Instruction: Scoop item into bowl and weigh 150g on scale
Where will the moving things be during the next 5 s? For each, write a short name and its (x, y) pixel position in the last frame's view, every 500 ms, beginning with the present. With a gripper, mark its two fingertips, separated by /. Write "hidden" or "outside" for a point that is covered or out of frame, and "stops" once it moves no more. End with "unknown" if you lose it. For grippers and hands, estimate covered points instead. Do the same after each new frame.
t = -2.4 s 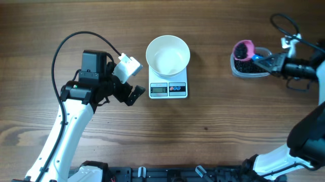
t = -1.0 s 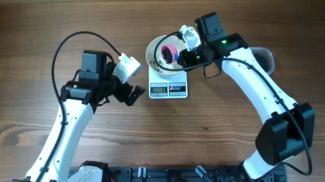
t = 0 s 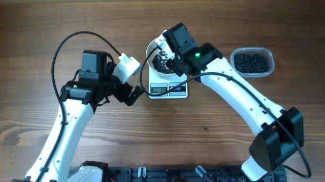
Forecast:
pink scoop with blue handle: hidden (219, 29) (257, 48) (261, 60) (258, 63) (251, 64) (250, 63) (241, 59) (222, 52) (203, 45) hidden
robot's right gripper: (178, 56)/(179, 55) (226, 40)/(227, 39) (261, 61)/(262, 61) (266, 67)/(267, 67) (256, 73)/(257, 72) (248, 74)/(249, 74) (255, 75)/(256, 75) (260, 72)/(260, 73) (256, 66)/(256, 67) (218, 57)/(218, 57) (188, 58)/(189, 57)

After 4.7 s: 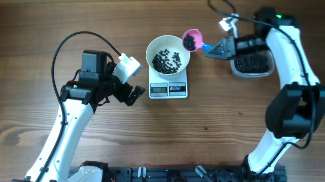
pink scoop with blue handle: (196, 42) hidden hidden (185, 36) (239, 26) (256, 50) (259, 52) (261, 56) (254, 59) (250, 62) (250, 61)
robot's right gripper: (204, 54)/(204, 54) (185, 59)/(186, 58) (186, 56)/(187, 55) (188, 48)/(189, 48) (252, 40)/(253, 40) (256, 67)/(257, 67) (266, 68)/(267, 68) (263, 71)/(264, 71) (250, 76)/(251, 76) (249, 76)/(249, 76) (256, 74)/(256, 74)

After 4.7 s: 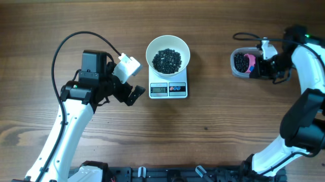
pink scoop with blue handle: (249, 64) (251, 59) (253, 55) (234, 50) (201, 42) (179, 43) hidden hidden (200, 26) (222, 28) (249, 30)
robot's right gripper: (251, 76)/(251, 76) (260, 74)/(260, 74) (259, 73)/(259, 73) (238, 66)/(238, 66) (206, 57)/(206, 57) (186, 56)/(187, 56) (182, 62)/(183, 62) (184, 59)/(184, 58) (199, 47)/(199, 47) (241, 42)/(242, 42) (258, 46)/(258, 46)

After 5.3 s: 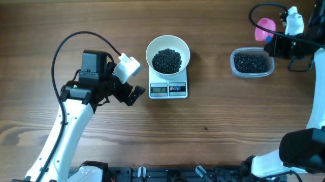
pink scoop with blue handle: (266, 31) (266, 34) (267, 36) (267, 39) (259, 41) (251, 43) (258, 53) (262, 57) (262, 56) (254, 59) (250, 60)
robot's right gripper: (266, 48)/(266, 48) (270, 50)/(271, 50) (270, 52)/(271, 52) (269, 56)/(269, 56) (269, 54)/(269, 54) (254, 58)/(254, 58) (260, 64)/(261, 64) (263, 72)/(264, 72) (266, 71)/(267, 71) (250, 79)/(251, 78) (246, 79)/(247, 79)

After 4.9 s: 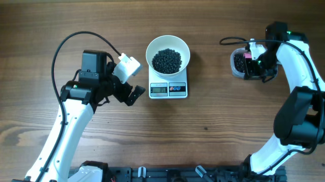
pink scoop with blue handle: (250, 60) (248, 63) (248, 61) (247, 61) (253, 61) (259, 61) (248, 55) (219, 42) (189, 44) hidden hidden
robot's right gripper: (245, 78)/(246, 78) (248, 78)/(249, 78) (248, 75)/(248, 75) (245, 77)/(246, 77) (252, 77)/(252, 77) (263, 77)/(263, 78) (252, 73)/(252, 73) (221, 60)/(221, 60) (189, 61)/(189, 61) (186, 59)/(186, 59) (184, 61)/(185, 60)

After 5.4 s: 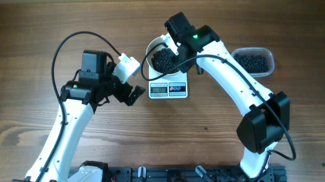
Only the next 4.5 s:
pink scoop with blue handle: hidden (238, 23) (241, 32) (244, 47) (248, 62) (245, 62) (246, 63) (256, 62) (240, 49) (229, 40)
robot's right gripper: (185, 59)/(186, 59) (215, 40)/(215, 40) (255, 60)/(256, 60) (255, 78)/(256, 78) (248, 80)/(248, 80) (240, 81)/(240, 81) (242, 80)/(242, 80) (254, 79)/(255, 79) (247, 70)/(247, 70) (216, 52)/(216, 52)

